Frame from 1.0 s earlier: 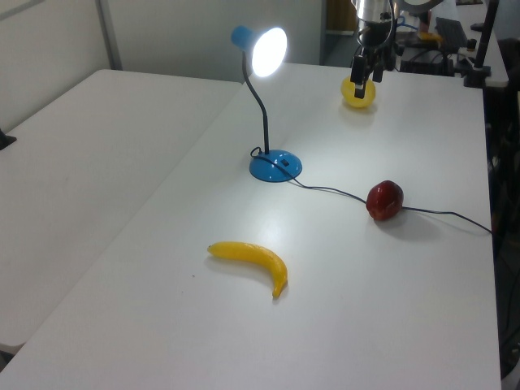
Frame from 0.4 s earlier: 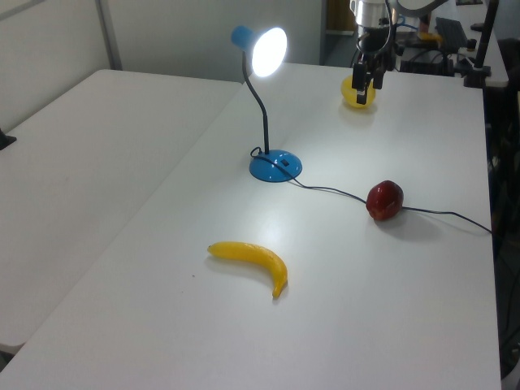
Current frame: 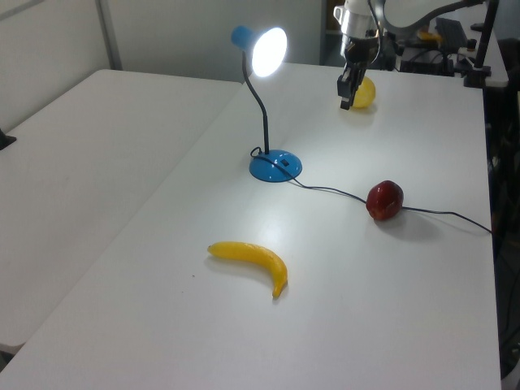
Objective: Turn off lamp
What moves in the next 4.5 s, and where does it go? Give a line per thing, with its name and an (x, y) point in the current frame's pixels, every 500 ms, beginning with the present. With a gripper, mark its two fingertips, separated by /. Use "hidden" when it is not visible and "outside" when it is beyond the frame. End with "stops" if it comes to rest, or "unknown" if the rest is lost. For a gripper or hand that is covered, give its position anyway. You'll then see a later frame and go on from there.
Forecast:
gripper: (349, 104)/(345, 109) (316, 127)/(316, 128) (297, 148)/(297, 148) (290, 160)/(289, 161) (288, 163)/(288, 163) (288, 164)/(288, 165) (295, 165)/(295, 165) (322, 134)/(321, 135) (350, 110)/(339, 125) (375, 96)/(360, 115)

